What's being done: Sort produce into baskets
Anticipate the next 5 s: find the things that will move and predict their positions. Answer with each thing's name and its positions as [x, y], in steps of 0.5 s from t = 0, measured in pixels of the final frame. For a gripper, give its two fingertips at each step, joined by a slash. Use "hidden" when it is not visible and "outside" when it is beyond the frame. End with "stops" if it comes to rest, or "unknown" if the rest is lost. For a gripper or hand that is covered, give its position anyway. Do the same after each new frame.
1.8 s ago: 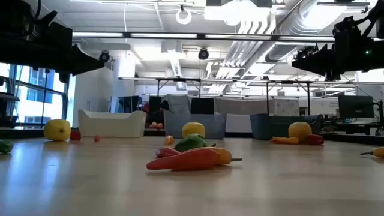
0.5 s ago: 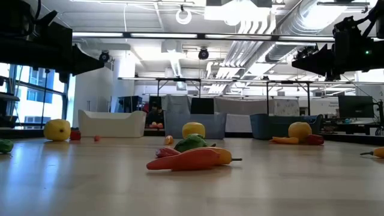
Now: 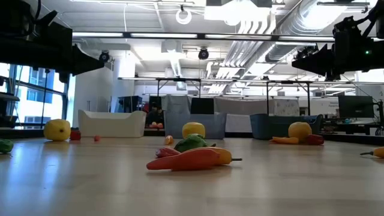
small red pepper: [97, 139] [97, 139] [97, 139] [97, 139] [97, 139] [97, 139] [97, 139] [97, 139] [127, 120] [164, 97] [188, 101]
robot's left gripper: [104, 66]/[104, 66] [104, 65]/[104, 65] [103, 44]/[103, 44] [114, 37]/[114, 37] [129, 73]/[131, 70] [113, 112]/[123, 109] [98, 129]/[110, 128] [86, 139]/[98, 140] [110, 131]/[111, 131] [164, 92]/[165, 92] [190, 106]/[190, 106]

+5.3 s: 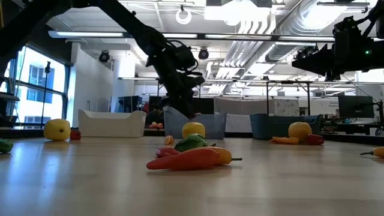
small orange pepper: [169, 140] [169, 140] [169, 140] [169, 140] [169, 140] [168, 140] [165, 131] [170, 107] [185, 102] [193, 115] hidden
robot's left gripper: [191, 118]/[192, 117] [192, 98]/[198, 94] [183, 83]/[190, 77] [165, 91]/[167, 89] [156, 129]/[161, 126] [160, 142]/[170, 136] [167, 140]/[170, 138] [177, 89]/[177, 89] [190, 104]/[190, 104] [191, 115]/[195, 112] [201, 87]/[202, 87]
robot's right gripper: [292, 66]/[292, 66] [292, 66]/[292, 66] [292, 64]/[292, 64] [293, 46]/[293, 46] [288, 64]/[288, 64] [286, 74]/[286, 74] [287, 75]/[287, 75] [287, 76]/[287, 76] [285, 74]/[285, 74] [286, 77]/[286, 77] [288, 72]/[289, 77]

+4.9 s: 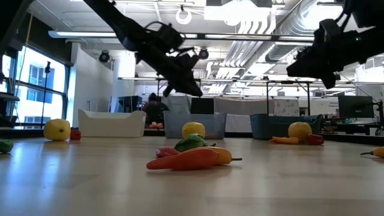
orange pepper with green stem: [379, 152] [379, 152] [379, 152] [379, 152] [375, 150] [321, 121] [235, 84] [207, 87] [197, 101] hidden hidden
robot's left gripper: [201, 94]/[201, 93] [186, 75]/[186, 75] [165, 72]/[165, 72] [162, 72]/[162, 72] [162, 73]/[162, 73] [160, 75]/[160, 75] [160, 76]/[160, 76] stops
robot's right gripper: [287, 72]/[288, 76] [313, 85]/[314, 95] [367, 99]/[373, 112] outside outside [323, 125]/[324, 126] [213, 75]/[213, 75] [202, 83]/[202, 83] [196, 113]/[196, 113] [195, 113]/[202, 117] [223, 90]/[223, 90]

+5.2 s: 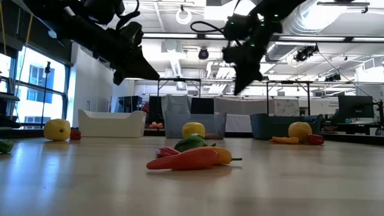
slender orange pepper: [286, 140] [286, 140] [286, 140] [286, 140] [286, 140] [286, 140] [286, 140] [265, 122] [235, 98] [212, 93] [206, 116]
robot's left gripper: [159, 78]/[159, 78] [159, 78]/[159, 78] [158, 80]/[158, 80] [158, 77]/[158, 77] [158, 77]/[158, 77] [165, 68]/[165, 68] [160, 80]/[160, 80] [159, 107]/[159, 107] [161, 105]/[161, 105] [166, 97]/[166, 97] [167, 96]/[167, 96]
robot's right gripper: [238, 97]/[238, 97] [292, 108]/[293, 109] [288, 112]/[290, 114] [279, 116]/[282, 117] [290, 121]/[292, 122] [281, 120]/[284, 121] [276, 121]/[279, 121] [286, 146]/[288, 145] [265, 121]/[265, 122] [204, 92]/[204, 92] [206, 123]/[207, 123]

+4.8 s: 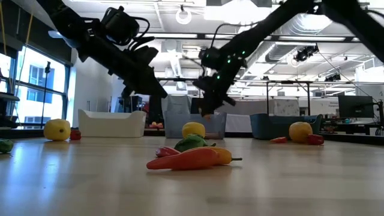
robot's left gripper: [167, 96]/[167, 96] [167, 96]/[167, 96] [167, 97]/[167, 97] [160, 95]/[160, 95] [93, 67]/[93, 67] outside outside outside outside [101, 66]/[101, 66] [181, 71]/[181, 71]
robot's right gripper: [203, 117]/[203, 117] [203, 116]/[209, 118] [204, 94]/[204, 94] [222, 88]/[222, 88] [254, 93]/[254, 93] [257, 94]/[257, 94] stops

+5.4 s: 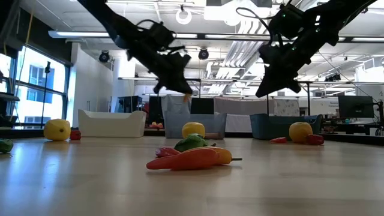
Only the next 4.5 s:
small orange pepper: [187, 97] [193, 111] hidden hidden hidden hidden hidden hidden hidden hidden
long red pepper: [186, 160] [186, 160] [186, 160] [186, 160] [186, 160] [186, 160] [186, 160] [187, 160] [193, 137] [202, 81]
robot's left gripper: [192, 94]/[192, 94] [197, 108]/[197, 108] [196, 110]/[200, 108] [197, 94]/[198, 93] [172, 86]/[172, 85] [156, 81]/[156, 81] [154, 79]/[154, 79] [153, 80]/[153, 80] [150, 84]/[150, 84] [154, 79]/[154, 79]
robot's right gripper: [257, 97]/[257, 97] [257, 97]/[257, 97] [256, 96]/[256, 96] [255, 93]/[255, 93] [260, 83]/[260, 83] [272, 83]/[262, 97] [240, 88]/[220, 100] [204, 150]/[195, 149] [208, 174]/[203, 172] [215, 53]/[215, 53]

